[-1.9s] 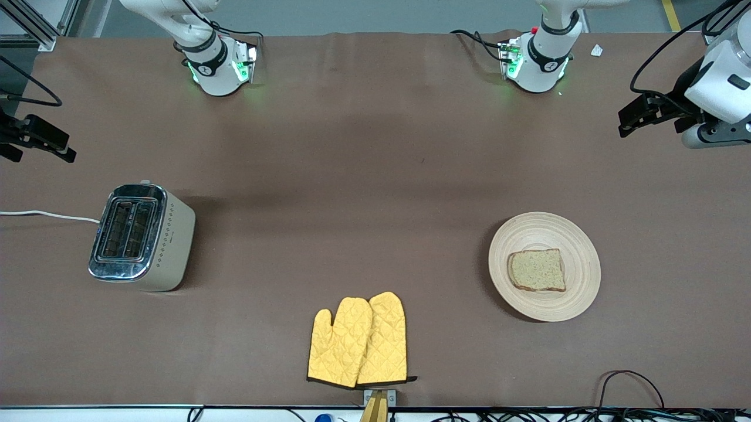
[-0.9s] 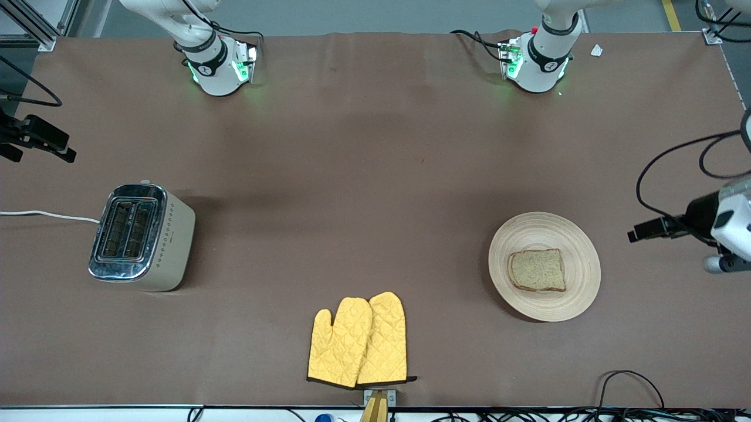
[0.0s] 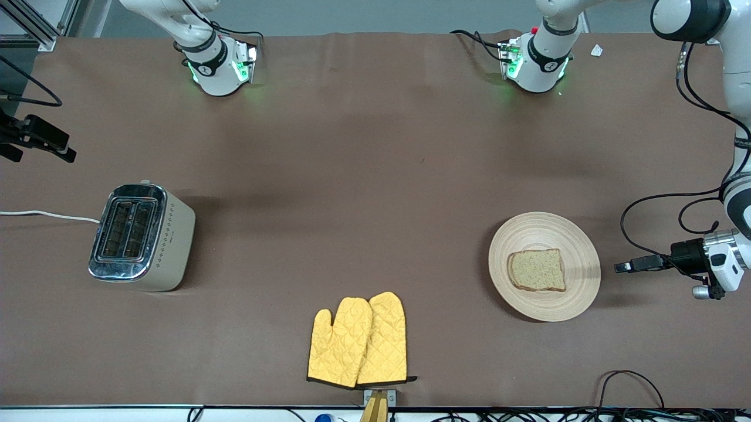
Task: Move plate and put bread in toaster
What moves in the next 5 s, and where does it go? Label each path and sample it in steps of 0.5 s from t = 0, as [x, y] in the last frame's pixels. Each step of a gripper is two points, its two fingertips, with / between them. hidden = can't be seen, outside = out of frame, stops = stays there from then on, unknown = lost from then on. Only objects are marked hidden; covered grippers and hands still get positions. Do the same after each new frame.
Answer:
round wooden plate: [544, 266] [544, 266] [544, 266] [544, 266] [544, 265] [522, 261] [476, 253] [425, 243] [379, 233] [368, 228] [368, 229]
slice of bread: [537, 270] [537, 270] [537, 270] [537, 270] [536, 269] [514, 265] [468, 256] [418, 246] [373, 237] [363, 231] [363, 232]
robot's left gripper: [617, 269]/[628, 270] [607, 272]/[612, 275] [599, 274]/[603, 277] [592, 272]/[595, 275] [590, 269]/[591, 270] [573, 269]/[574, 270] [528, 262]/[529, 264] [471, 257]/[472, 259] [423, 244]/[424, 245] [410, 236]/[414, 238] [428, 254]/[441, 258]
robot's right gripper: [22, 157]/[72, 158] [22, 157]/[72, 158] [22, 157]/[72, 158] [22, 157]/[72, 158] [22, 157]/[72, 158] [22, 157]/[72, 158] [22, 157]/[72, 158] [22, 157]/[72, 158] [22, 157]/[72, 158] [23, 157]/[72, 158] [42, 159]/[92, 157]

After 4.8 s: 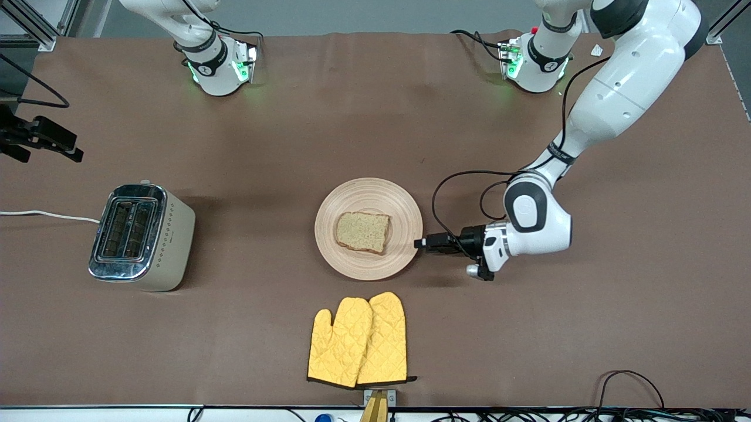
slice of bread: [363, 232] [363, 232] [363, 232] [363, 232] [363, 232] [363, 232] [363, 232] [363, 232] [361, 233] [314, 237] [239, 237]
robot's left gripper: [415, 244]/[425, 248] [467, 269]/[486, 272] [531, 270]/[563, 269] [609, 209]/[655, 206] [638, 167]/[691, 161] [646, 153]/[696, 146] [636, 139]/[685, 132] stops
robot's right gripper: [29, 158]/[79, 158] [96, 160]/[144, 159] [191, 170]/[235, 172] [260, 164]/[302, 168] [289, 213]/[324, 220] [315, 228]/[343, 233] [323, 232]/[342, 235] [333, 233]/[344, 234] [337, 233]/[338, 233] [301, 230]/[303, 231] [204, 231]/[206, 231]

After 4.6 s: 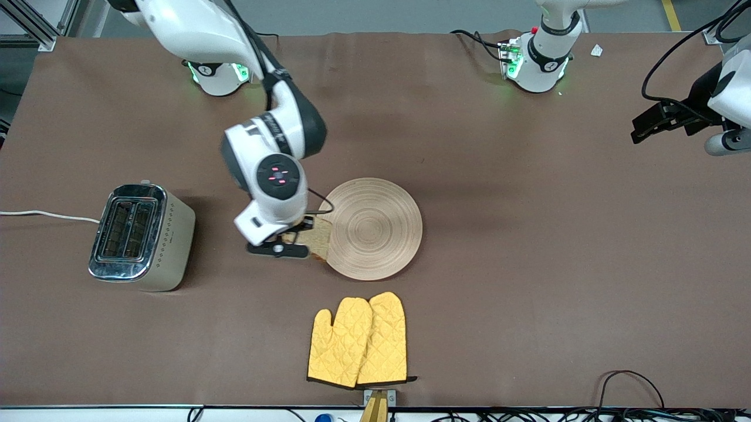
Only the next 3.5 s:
slice of bread: [304, 238] [220, 237] [137, 236] hidden hidden hidden [129, 233] [129, 233]
robot's left gripper: [636, 139]/[684, 132] [632, 138]/[680, 132] [628, 138]/[677, 132] [623, 137]/[672, 132] stops
robot's right gripper: [285, 229]/[286, 229] [185, 231]/[186, 231] [96, 232]/[98, 232] [67, 221]/[69, 221] [80, 224]/[82, 224] [117, 232]/[120, 232] [107, 228]/[138, 232] [77, 196]/[122, 205]

